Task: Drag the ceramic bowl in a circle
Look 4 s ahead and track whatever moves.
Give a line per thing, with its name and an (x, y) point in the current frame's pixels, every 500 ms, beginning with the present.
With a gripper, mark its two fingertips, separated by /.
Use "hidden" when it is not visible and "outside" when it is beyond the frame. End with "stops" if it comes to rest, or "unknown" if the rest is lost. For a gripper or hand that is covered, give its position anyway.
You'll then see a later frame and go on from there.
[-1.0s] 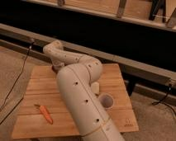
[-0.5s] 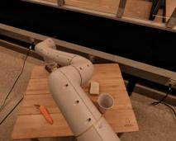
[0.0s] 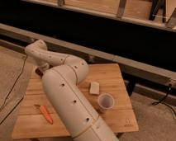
dark brown ceramic bowl: (45, 72) (36, 78) (37, 84) (45, 85) (53, 82) (55, 78) (53, 77) (52, 78) (52, 79)
robot's right gripper: (46, 78)/(45, 77) (39, 84)/(39, 84) (43, 92)/(42, 91) (51, 94)/(51, 93) (57, 89)/(57, 88) (57, 86)/(57, 85) (56, 87)/(54, 83) (56, 90)/(52, 80) (56, 91)/(51, 81)

